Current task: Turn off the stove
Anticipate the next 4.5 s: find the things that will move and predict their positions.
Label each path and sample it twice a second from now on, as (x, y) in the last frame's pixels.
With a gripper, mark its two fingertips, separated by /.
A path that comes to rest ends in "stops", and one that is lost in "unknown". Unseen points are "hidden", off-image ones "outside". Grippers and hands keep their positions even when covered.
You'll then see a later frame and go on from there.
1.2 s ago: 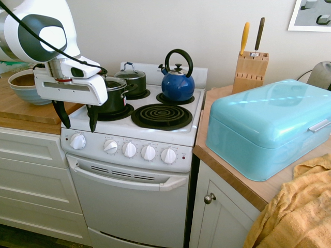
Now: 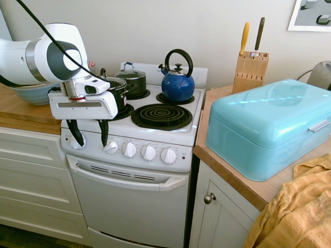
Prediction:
robot gripper: (82, 145)/(104, 146) (89, 146)/(103, 146) (96, 145)/(102, 144) (102, 144)/(104, 144) (107, 144)/(109, 144) (110, 146)/(112, 146) (112, 149)/(114, 148) (111, 152)/(113, 151) (108, 153)/(111, 152) (107, 153)/(109, 153)

